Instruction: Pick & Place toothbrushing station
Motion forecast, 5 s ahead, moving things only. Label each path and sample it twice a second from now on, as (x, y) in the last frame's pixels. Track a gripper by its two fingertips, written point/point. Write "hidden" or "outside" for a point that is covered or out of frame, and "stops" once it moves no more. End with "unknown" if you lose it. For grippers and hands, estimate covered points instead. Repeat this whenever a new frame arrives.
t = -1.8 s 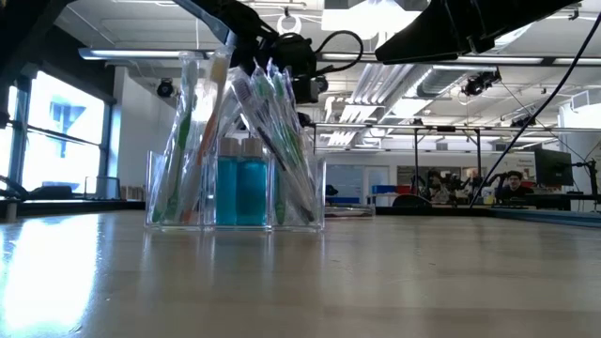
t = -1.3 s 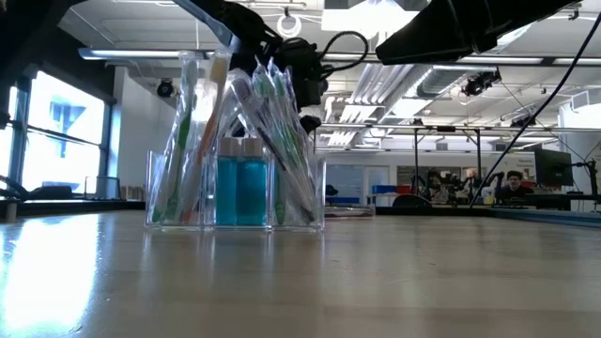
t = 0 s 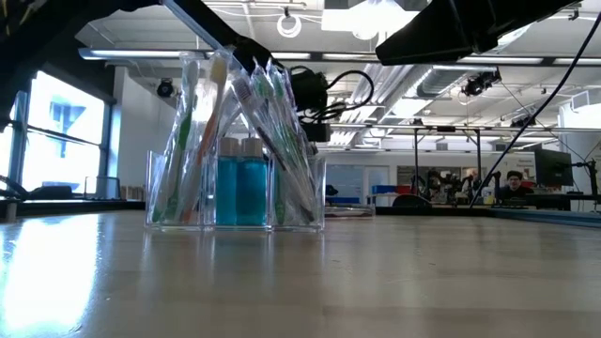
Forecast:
wrapped dark purple toothbrush: (328, 211) (328, 211) (328, 212) (329, 213) (333, 201) (341, 168) (349, 80) hidden hidden hidden (148, 41)
robot's left gripper: (312, 195)/(306, 199) (307, 207)/(303, 211) (309, 207)/(305, 212) (303, 212)/(302, 213) (304, 211)/(303, 211) (319, 171)/(319, 171) (327, 85)/(327, 85) outside outside outside (120, 27)/(119, 27)
robot's right gripper: (378, 53)/(382, 61) (377, 52)/(382, 60) (377, 51)/(382, 59) (377, 51)/(382, 59) (377, 52)/(381, 59) (384, 46)/(388, 54) outside outside outside outside outside

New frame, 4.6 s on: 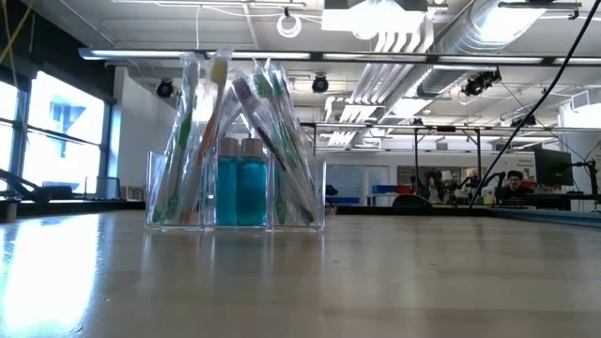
wrapped dark purple toothbrush: hidden (148, 41) (162, 59) (146, 79) (158, 86) (162, 105) (166, 123) (172, 131) (172, 135) (168, 136) (163, 135)
robot's left gripper: outside (132, 35)/(131, 36) (153, 53)/(152, 53) (148, 77)/(148, 77) (158, 84)/(157, 84) (158, 103)/(157, 103) (160, 113)/(159, 113) (175, 107)/(175, 107) (180, 116)/(172, 117) (188, 112)/(165, 116) (201, 72)/(166, 83)
robot's right gripper: outside outside outside/(413, 5) outside/(412, 5) outside/(412, 5) outside/(411, 4) outside/(410, 8) (406, 2)/(409, 16) stops

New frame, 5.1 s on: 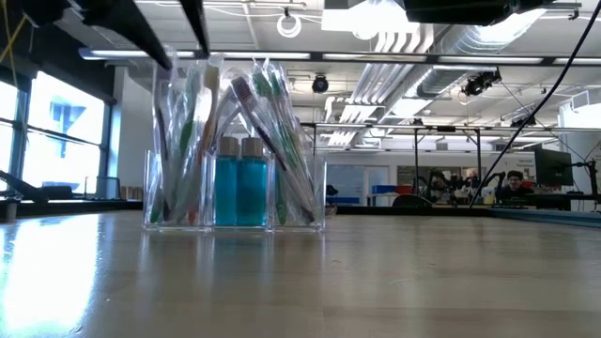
wrapped purple and white toothbrush: (308, 211) (308, 211) (308, 211) (308, 211) (308, 211) (308, 211) (308, 211) (310, 212) (321, 214) (340, 213) (358, 212)
robot's left gripper: (205, 60)/(170, 72) outside outside (174, 18)/(170, 12) (184, 68)/(176, 60) (189, 76)/(182, 67) (189, 76)/(181, 67) (186, 83)/(177, 74) (182, 89)/(174, 80) (173, 95)/(162, 84) (142, 65)/(129, 48)
robot's right gripper: (406, 2)/(409, 16) (382, 28)/(388, 36) (345, 99)/(352, 108) (327, 142)/(334, 148) (311, 187)/(316, 189) (317, 201)/(322, 202) (320, 215)/(326, 214) (328, 217)/(329, 217) (357, 228)/(357, 227) (396, 227)/(396, 226) (414, 216)/(414, 216)

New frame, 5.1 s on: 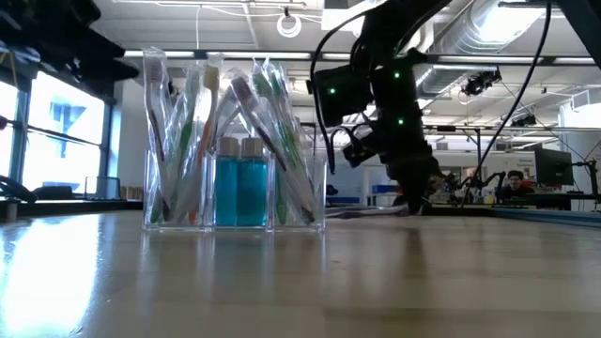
wrapped dark purple toothbrush: (158, 134) (158, 134) (158, 134) (158, 134) (158, 134) (158, 134) (158, 134) (158, 134) (158, 134) (166, 134) (177, 133)
wrapped purple and white toothbrush: (362, 212) (377, 178) (387, 128) (335, 61) (310, 23) (283, 60) (273, 76) (263, 93) (242, 129) (211, 199) (224, 200)
clear organizer with toothbrushes and mouthwash: (235, 192) (235, 192) (235, 192) (235, 192) (235, 192) (235, 192) (235, 192) (235, 192) (235, 192) (244, 192) (258, 192)
robot's left gripper: (139, 69)/(126, 50) (150, 99)/(135, 85) (150, 104)/(135, 91) (149, 106)/(134, 92) (149, 106)/(134, 93) (149, 105)/(134, 94) (149, 106)/(134, 94) (149, 106)/(134, 94) (149, 106)/(134, 94) (149, 105)/(133, 94) (149, 115)/(133, 104)
robot's right gripper: (419, 213)/(419, 213) (444, 187)/(444, 186) (456, 149)/(456, 149) (387, 120)/(387, 120) (330, 93)/(330, 93) (304, 134)/(304, 134) (301, 155)/(301, 155) (305, 166)/(305, 167) (307, 169)/(308, 174) (309, 165)/(310, 169) (343, 104)/(344, 106)

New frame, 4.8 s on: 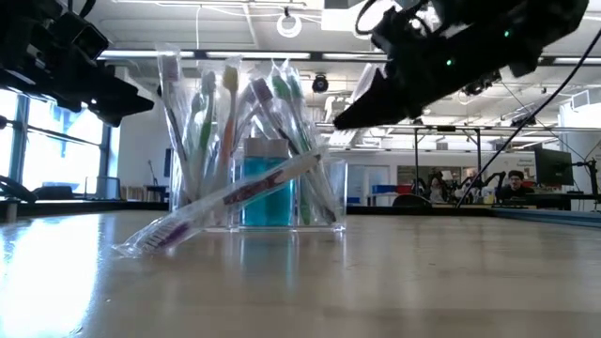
wrapped purple and white toothbrush: (224, 200) (224, 200) (224, 200) (232, 208) (246, 220) (260, 233) (260, 233) (274, 234) (312, 102) (340, 9) (340, 25)
robot's right gripper: (332, 131)/(334, 132) (327, 65)/(325, 67) (276, 86)/(266, 79) (260, 108)/(245, 92) (261, 195)/(239, 168) (266, 213)/(244, 186) (287, 281)/(262, 251) (296, 276)/(294, 274) (308, 65)/(308, 65) (344, 8)/(343, 8) outside

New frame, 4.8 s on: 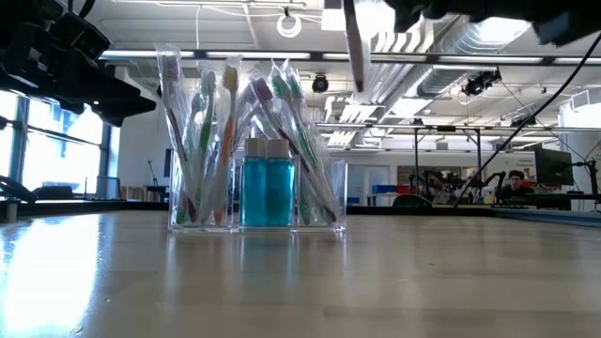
wrapped purple and white toothbrush: (349, 7) (326, 51) (309, 99) (311, 133) stops
robot's right gripper: outside (321, 10)/(321, 10) (310, 75)/(310, 75) (311, 126)/(311, 127) (319, 118)/(320, 119) (339, 61)/(346, 74) (445, 52)/(438, 64) (477, 88)/(477, 89) (477, 72)/(477, 72) (473, 85)/(472, 85) (484, 71)/(484, 71)

